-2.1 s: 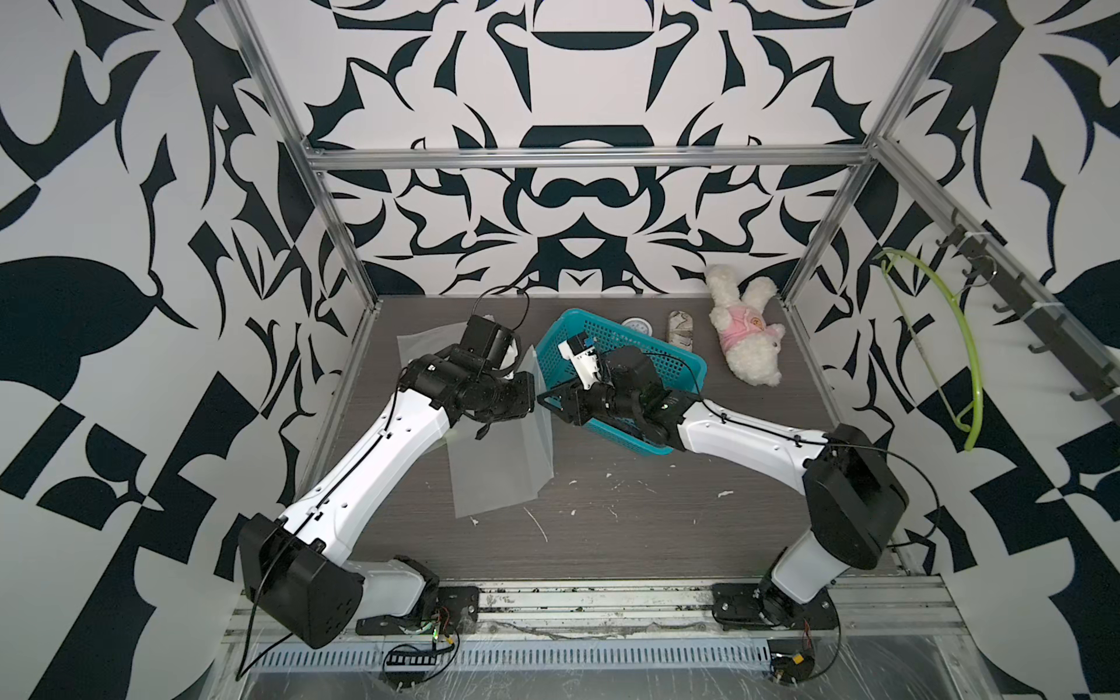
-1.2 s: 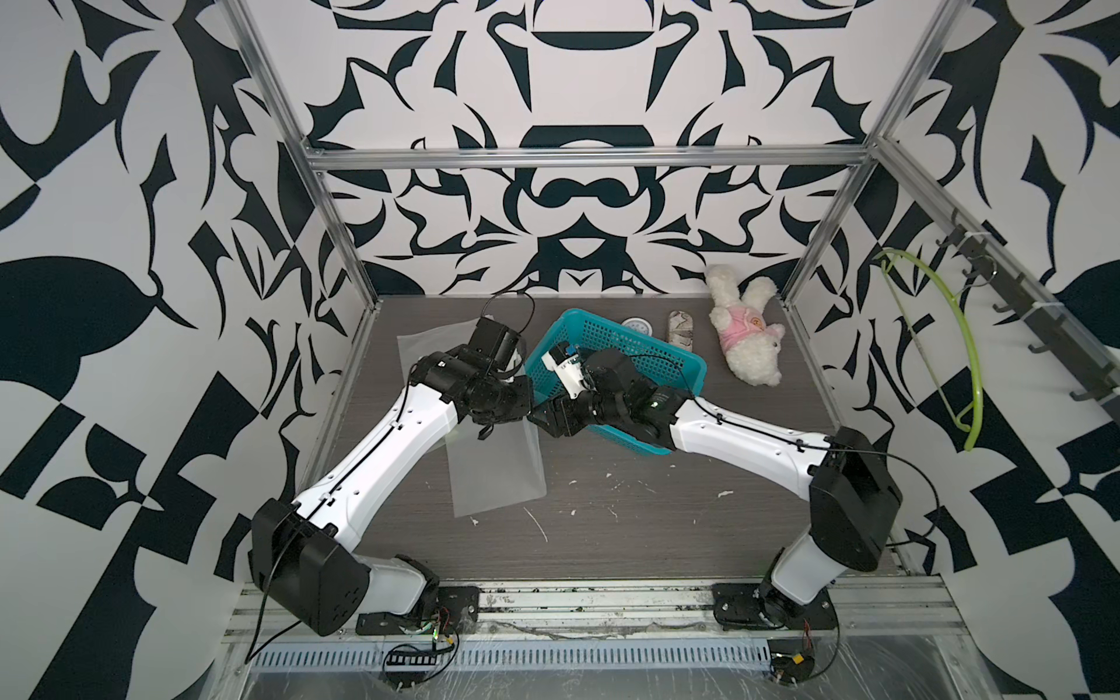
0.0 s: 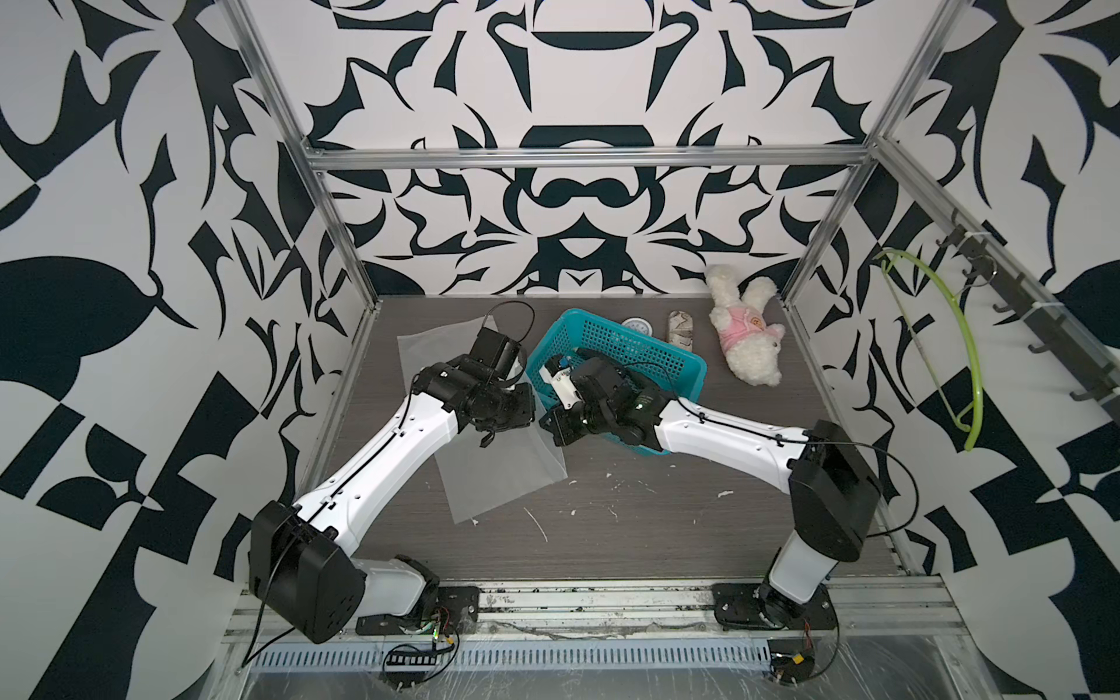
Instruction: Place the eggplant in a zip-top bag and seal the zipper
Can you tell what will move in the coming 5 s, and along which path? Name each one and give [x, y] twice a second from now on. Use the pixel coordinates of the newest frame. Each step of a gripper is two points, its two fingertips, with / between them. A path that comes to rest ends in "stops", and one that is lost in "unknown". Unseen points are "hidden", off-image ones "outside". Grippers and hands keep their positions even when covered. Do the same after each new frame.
robot's right gripper: [542, 423]/[543, 422] [545, 421]/[546, 420] [545, 415]/[546, 414] [548, 416]/[550, 415] [571, 406]/[572, 405] [560, 422]/[568, 420] [590, 386]/[606, 380] [601, 407]/[615, 397] [613, 421]/[625, 410] stops

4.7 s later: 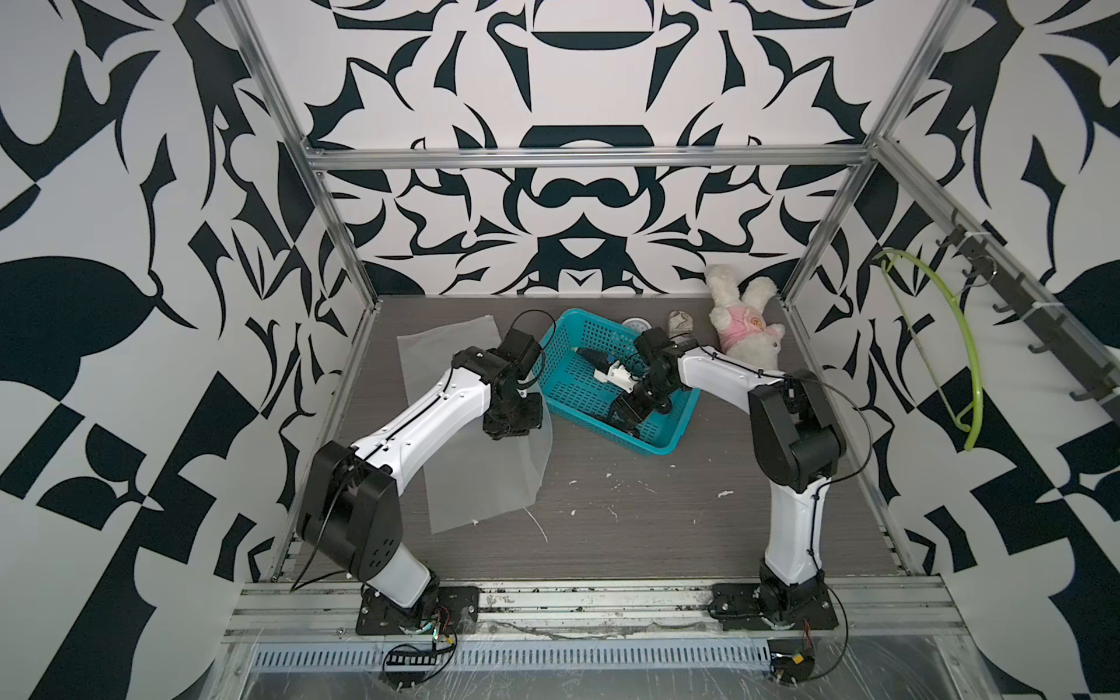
translucent zip-top bag: [487, 457] [487, 457] [487, 457] [487, 457] [491, 445] [495, 433] [495, 431] [495, 431] [496, 432] [502, 436] [512, 444]
dark eggplant with green stem: [616, 423] [612, 421] [611, 418] [619, 383] [620, 366] [595, 383] [577, 408] [578, 419] [572, 427] [565, 427] [564, 415]
robot's left gripper: [526, 431]/[527, 431] [526, 431]/[527, 431] [526, 431]/[526, 431] [526, 431]/[526, 430] [533, 416]/[533, 416] [539, 397]/[539, 397] [534, 394]/[535, 394] [536, 401]/[536, 401] [539, 399]/[539, 399] [540, 399]/[541, 400] [548, 421]/[548, 421]
robot's right gripper: [607, 426]/[618, 415] [609, 426]/[621, 415] [610, 436]/[622, 423] [617, 410]/[627, 405] [617, 377]/[626, 374] [582, 406]/[590, 403] [574, 430]/[581, 429] [574, 430]/[580, 430] [562, 444]/[567, 445] [556, 438]/[564, 443] [553, 415]/[560, 424]

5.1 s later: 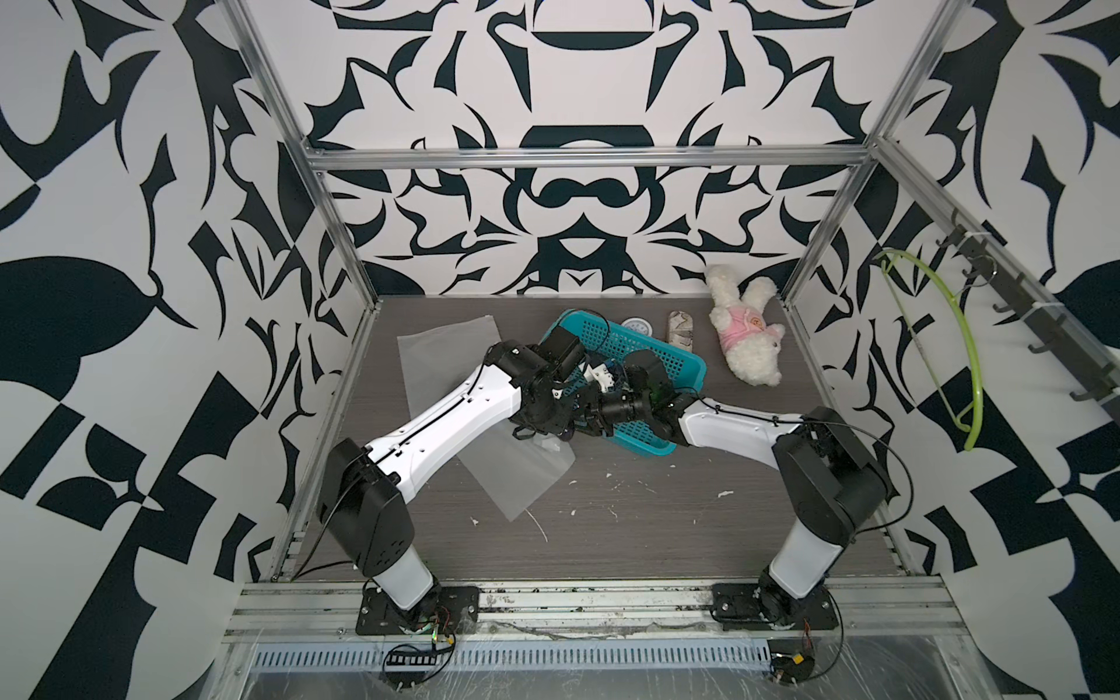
translucent zip-top bag: [515, 446] [515, 441] [499, 425] [513, 402] [506, 411] [504, 422] [503, 420] [504, 417] [509, 406] stops
dark eggplant with green stem: [563, 411] [560, 406] [557, 416] [555, 415] [557, 408] [567, 401] [565, 393] [558, 385] [546, 389] stops
robot's left gripper: [548, 425]/[548, 425] [540, 418]/[540, 418] [536, 407]/[537, 407] [535, 401]/[536, 401] [526, 408]/[526, 408] [525, 397]/[526, 397] [529, 391]/[529, 391] [529, 393]/[530, 393] [537, 389]/[537, 389] stops
robot's right gripper: [551, 412]/[558, 421] [550, 402]/[555, 412] [553, 415]/[556, 426] [551, 414]/[555, 426] [552, 406]/[553, 421] [562, 402]/[564, 416] [563, 399]/[564, 414] [554, 382]/[554, 397] [542, 388]/[543, 403] [543, 386]/[549, 398] [545, 381]/[561, 395]

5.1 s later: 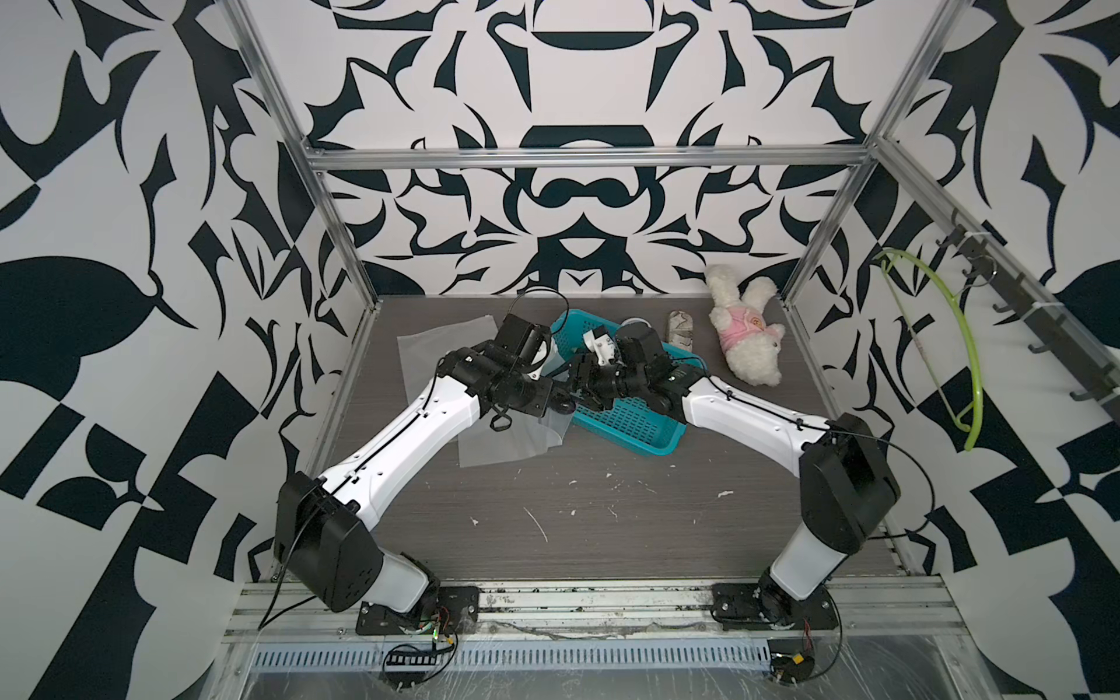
dark eggplant with green stem: [544, 392] [540, 392] [544, 395] [537, 382] [530, 390] [509, 397] stops
robot's left gripper: [539, 396]/[539, 396] [532, 395]/[532, 395] [538, 398]/[538, 398] [537, 388]/[537, 388] [520, 377]/[520, 377] [504, 383]/[504, 383] [513, 389]/[513, 389] [518, 392]/[518, 392] stops
robot's right gripper: [546, 379]/[562, 393] [564, 373]/[581, 378] [556, 384]/[573, 385] [561, 367]/[563, 367] [565, 365]/[566, 365] [560, 384]/[567, 381] [565, 392]/[583, 384] [599, 380]/[619, 369] stops

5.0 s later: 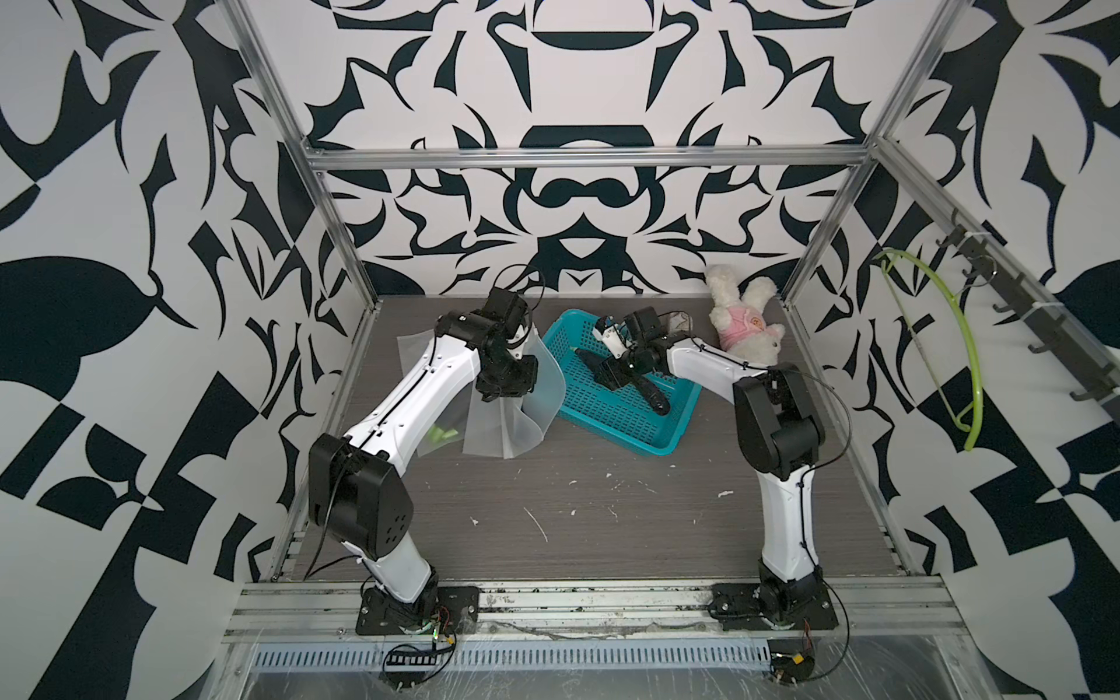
dark tapered eggplant: [602, 366] [602, 366] [602, 352] [612, 365] [585, 388] [568, 389] [555, 382] [541, 385] [534, 396] stops
robot's right gripper: [595, 378]/[614, 367] [599, 379]/[612, 372] [605, 367]/[618, 360] [627, 382]/[640, 374] [591, 416]/[602, 405] [574, 402]/[586, 394] [557, 389]/[570, 386] [538, 389]/[559, 387] [570, 378]/[591, 370] [636, 388]/[664, 379] [638, 402]/[666, 392]

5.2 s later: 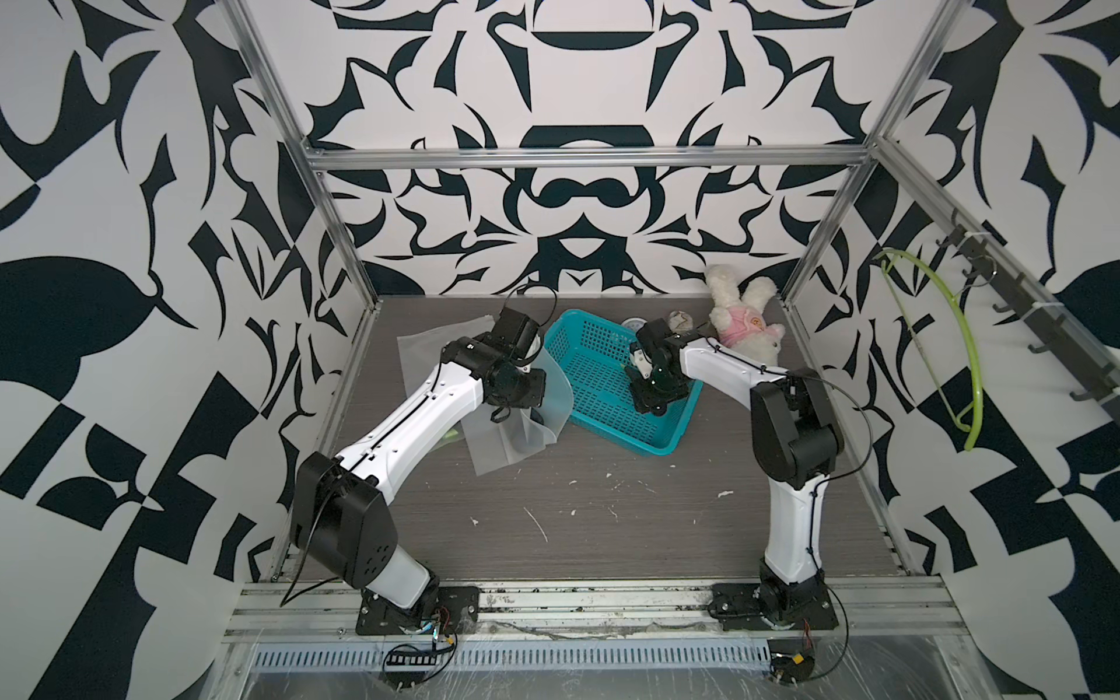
dark eggplant with green stem: [513, 409] [513, 409] [513, 409] [515, 413] [519, 418] [523, 422] [526, 428] hidden hidden hidden hidden
dark slender eggplant: [646, 392] [641, 394] [641, 374] [630, 374] [612, 395] [593, 417] [587, 419] [581, 412] [579, 411] stops
robot's left gripper: [530, 395]/[531, 395] [529, 396]/[530, 396] [529, 396]/[530, 396] [532, 392]/[532, 392] [537, 386]/[537, 386] [551, 393]/[551, 393] [560, 411]/[561, 412] [554, 417]/[554, 417] [547, 426]/[547, 426] [551, 417]/[552, 417] [555, 415]/[555, 415]
robot's right gripper: [638, 408]/[663, 398] [636, 406]/[654, 400] [636, 389]/[651, 385] [627, 386]/[641, 384] [588, 416]/[600, 414] [585, 434]/[596, 431] [578, 432]/[589, 431] [567, 411]/[576, 413] [568, 414]/[576, 418] [569, 411]/[576, 418] [561, 395]/[569, 412]

